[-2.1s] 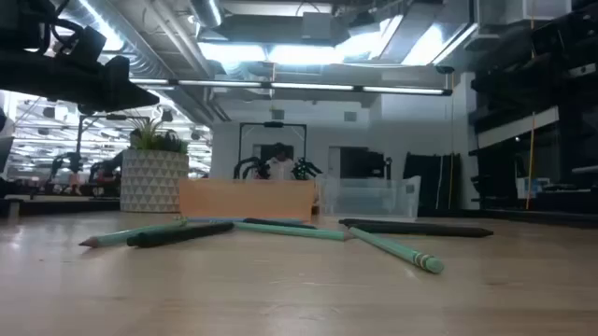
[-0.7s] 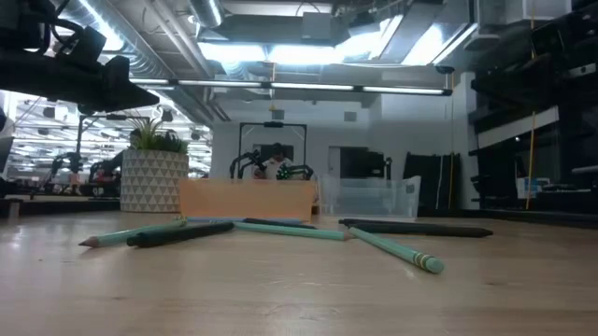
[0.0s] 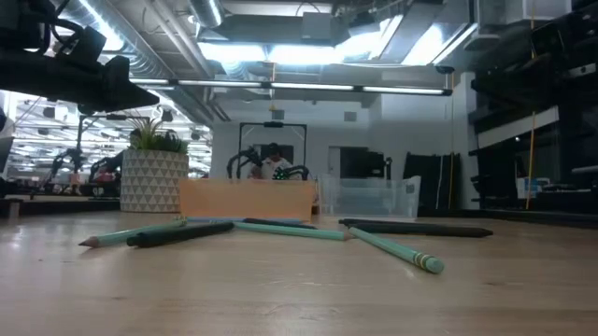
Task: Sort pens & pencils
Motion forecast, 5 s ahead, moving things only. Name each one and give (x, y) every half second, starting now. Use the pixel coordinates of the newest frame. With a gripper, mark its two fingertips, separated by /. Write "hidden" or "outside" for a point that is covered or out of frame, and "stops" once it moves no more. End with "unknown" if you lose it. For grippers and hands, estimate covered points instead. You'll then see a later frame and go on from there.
robot's left gripper: (157, 103)/(158, 102) (157, 103)/(158, 102) (157, 103)/(158, 102) (157, 103)/(158, 102) (160, 97)/(161, 97) (163, 81)/(162, 80) (159, 94)/(158, 92) (170, 61)/(168, 60) (222, 45)/(221, 44) (240, 94)/(239, 94) (230, 127)/(229, 127)
robot's right gripper: (476, 84)/(473, 85) (476, 84)/(473, 85) (476, 84)/(473, 85) (476, 84)/(473, 85) (475, 82)/(472, 84) (472, 84)/(469, 86) (475, 85)/(471, 87) (474, 54)/(471, 56) (455, 23)/(452, 25) (435, 46)/(433, 49) (430, 100)/(428, 102)

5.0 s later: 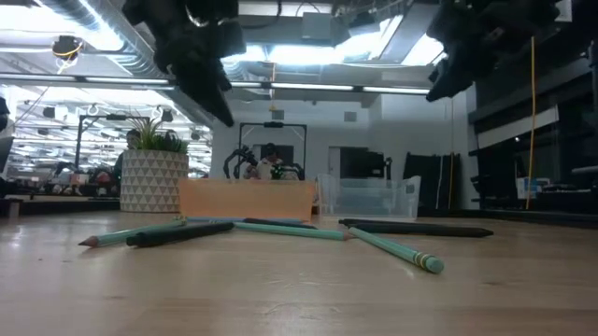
robot's left gripper: (230, 127)/(229, 127) (225, 158)/(225, 158) (223, 174)/(221, 174) (225, 188)/(222, 188) (220, 212)/(217, 213) (221, 216)/(218, 218) (216, 230)/(213, 231) (216, 231)/(213, 232) (216, 231)/(215, 231) (215, 231)/(215, 231) (217, 217)/(217, 218)

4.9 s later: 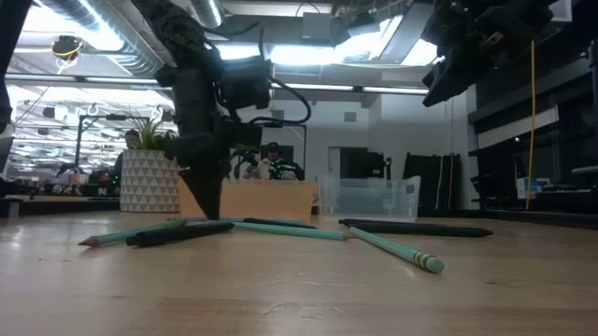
blue pencil: (232, 219) (241, 205) (252, 168) (253, 159) (264, 113) (267, 112) (257, 119) (248, 131) (244, 157) (241, 172) (239, 187)
robot's left gripper: (215, 219)/(215, 219) (221, 204)/(221, 204) (235, 163)/(235, 163) (236, 158)/(235, 158) (257, 116)/(257, 116) (255, 120)/(255, 120) (244, 127)/(244, 127) (235, 137)/(235, 136) (236, 163)/(236, 163) (225, 173)/(225, 173) (215, 202)/(215, 202)

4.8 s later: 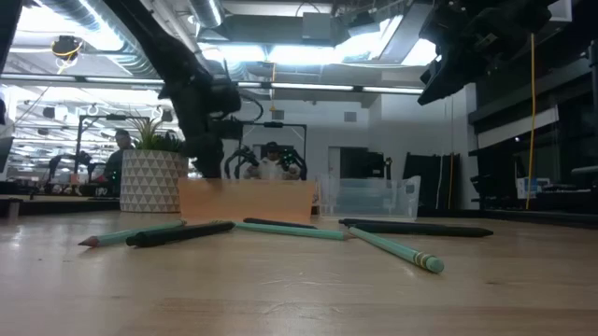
robot's left gripper: (220, 193)/(220, 193) (215, 203)/(214, 203) (221, 200)/(220, 201) (236, 174)/(236, 173) (255, 153)/(254, 150) (269, 94)/(266, 90) (260, 80)/(258, 77) (243, 93)/(239, 90) (237, 102)/(232, 99) (244, 140)/(238, 139) (249, 170)/(241, 169)

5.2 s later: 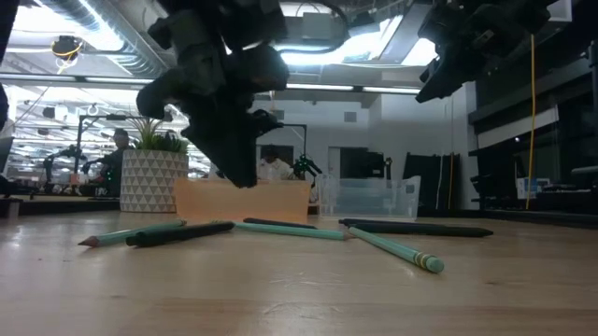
green pencil: (285, 231) (285, 231) (285, 231) (284, 230) (283, 229) (282, 229) (277, 205) (267, 182) (263, 149) (258, 134) (252, 134)
robot's left gripper: (251, 186)/(243, 185) (253, 209)/(245, 211) (255, 219)/(247, 221) (253, 231)/(245, 233) (248, 233)/(247, 234) (248, 227)/(246, 228) (249, 205)/(247, 205) (240, 176)/(239, 176) (242, 146)/(241, 146) (238, 128)/(238, 128) (239, 142)/(239, 142)
robot's right gripper: (419, 99)/(418, 100) (424, 93)/(421, 95) (425, 91)/(423, 93) (425, 91)/(423, 93) (425, 91)/(423, 93) (425, 91)/(423, 93) (428, 92)/(425, 95) (433, 97)/(430, 99) (434, 97)/(431, 100) stops

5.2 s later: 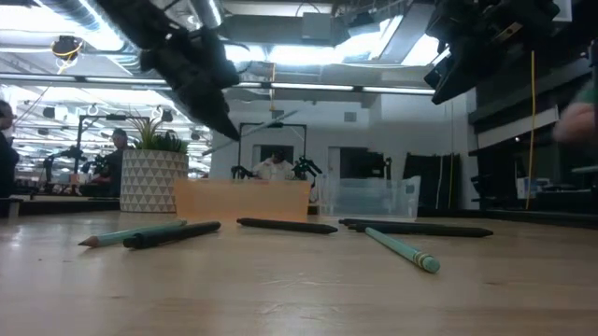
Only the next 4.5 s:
green pencil: (250, 133) (247, 144) (243, 155) (241, 173) (240, 189) hidden hidden hidden hidden hidden
robot's left gripper: (238, 138)/(238, 138) (233, 134)/(233, 134) (228, 150)/(228, 150) (234, 170)/(234, 170) (237, 189)/(237, 189) (232, 195)/(231, 195) (235, 193)/(235, 193) (230, 190)/(229, 189) (238, 142)/(237, 140) (236, 104)/(236, 101)
robot's right gripper: (437, 100)/(435, 102) (432, 99)/(430, 101) (427, 95)/(424, 97) stops

